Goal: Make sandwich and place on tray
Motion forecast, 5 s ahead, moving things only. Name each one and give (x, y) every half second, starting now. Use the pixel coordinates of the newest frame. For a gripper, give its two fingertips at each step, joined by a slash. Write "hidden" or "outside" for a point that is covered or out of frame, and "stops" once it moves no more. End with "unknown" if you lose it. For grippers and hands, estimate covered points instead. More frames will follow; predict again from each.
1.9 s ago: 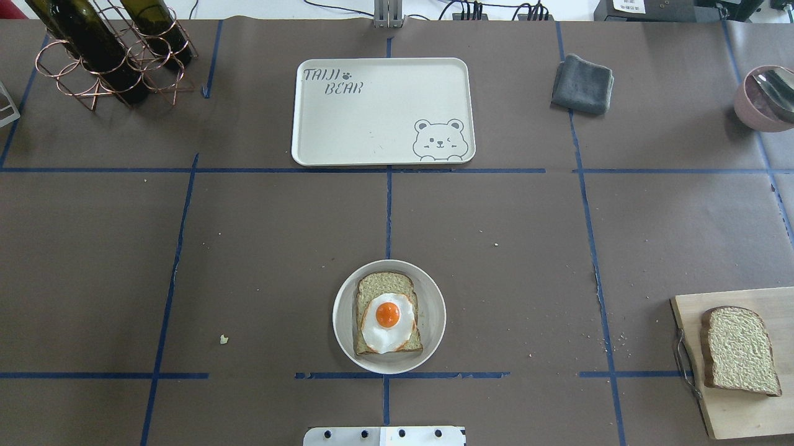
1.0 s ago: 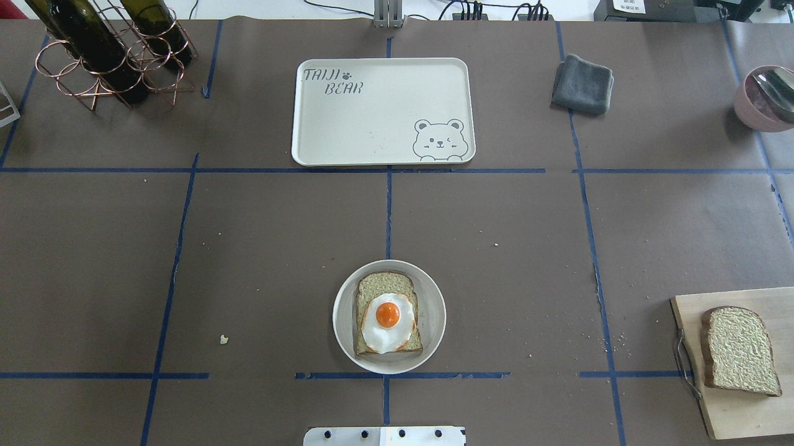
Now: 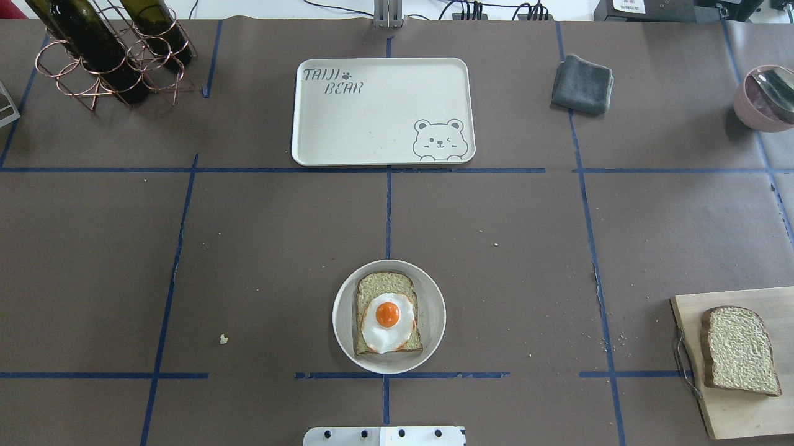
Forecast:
plain bread slice: (739, 351) (739, 351) (739, 351) (739, 351) (740, 351) (741, 351) (740, 349) (739, 348) (721, 335) (704, 322) (686, 309)
robot's left gripper: outside outside/(2, 146) (20, 141)/(64, 152) (54, 155)/(97, 162) stops
robot's right gripper: outside (769, 245)/outside (762, 296)/outside (756, 326)/outside (742, 342)/(786, 346) (747, 352)/(778, 354) (755, 354)/(768, 355) (744, 348)/(757, 348) (734, 342)/(740, 342) (733, 337)/(735, 338) (713, 306)/(714, 306)

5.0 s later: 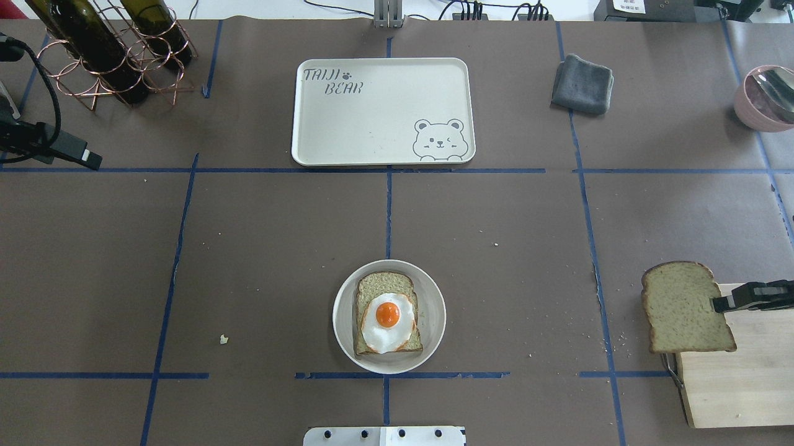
plain bread slice: (686, 308) (579, 244) (463, 253) (380, 299) (381, 307) (386, 308) stops
robot's left gripper: (53, 158)/(97, 165) (53, 159)/(97, 165) (55, 159)/(99, 163) (54, 160)/(98, 164) (54, 160)/(98, 164) (59, 159)/(103, 163) (133, 173)/(178, 173) (231, 226)/(279, 220) (288, 281)/(330, 276) (313, 310)/(345, 306) (330, 330)/(349, 328)
robot's right gripper: (712, 305)/(714, 305) (627, 229)/(629, 230) (479, 242)/(481, 242) (406, 298)/(409, 299) (408, 308)/(410, 309) (409, 307)/(419, 308) (426, 270)/(467, 279) (491, 223)/(537, 226) (574, 192)/(621, 186) (633, 170)/(680, 165) (656, 169)/(702, 164)

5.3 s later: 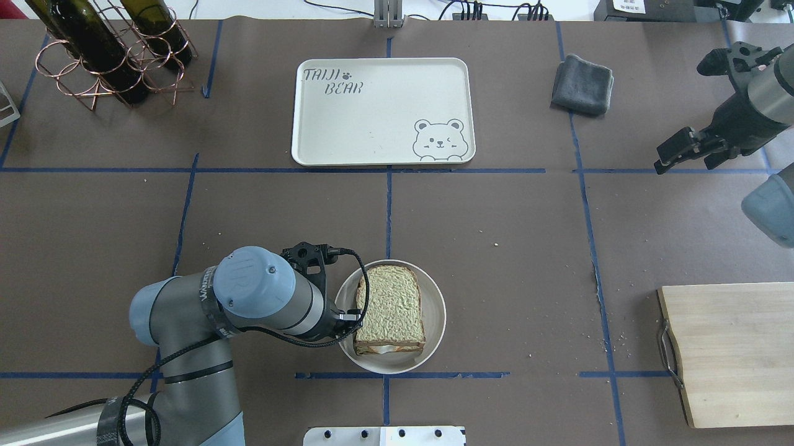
plain bread slice: (391, 307) (406, 302) (414, 275) (411, 203) (404, 141) (386, 100) (380, 89) stops
round white plate: (390, 316) (403, 311) (413, 285) (415, 220) (408, 160) (393, 117) (385, 104) stops
bread slice with fried egg: (388, 316) (401, 311) (410, 287) (413, 223) (405, 165) (390, 122) (383, 108) stops
robot's left gripper: (335, 332)/(345, 331) (348, 327)/(351, 327) (360, 303)/(363, 302) (364, 250)/(366, 248) (368, 194)/(370, 192) (363, 153)/(365, 151) (361, 138)/(362, 136) (359, 143)/(366, 131) (321, 173)/(348, 137) (257, 184)/(300, 164) (185, 152)/(237, 148)
robot's right gripper: (657, 170)/(704, 165) (666, 170)/(712, 167) (690, 170)/(736, 166) (750, 167)/outside outside outside outside outside outside outside outside

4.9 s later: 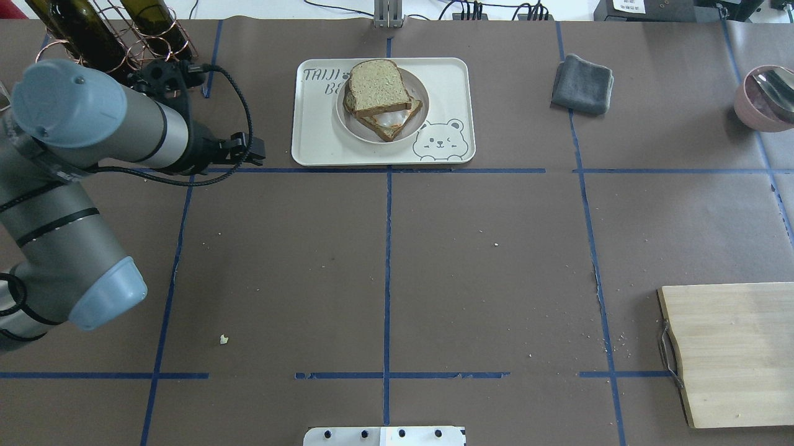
robot's left gripper: (207, 167)/(257, 159) (111, 103)/(166, 110) outside/(13, 99) outside outside outside outside stops

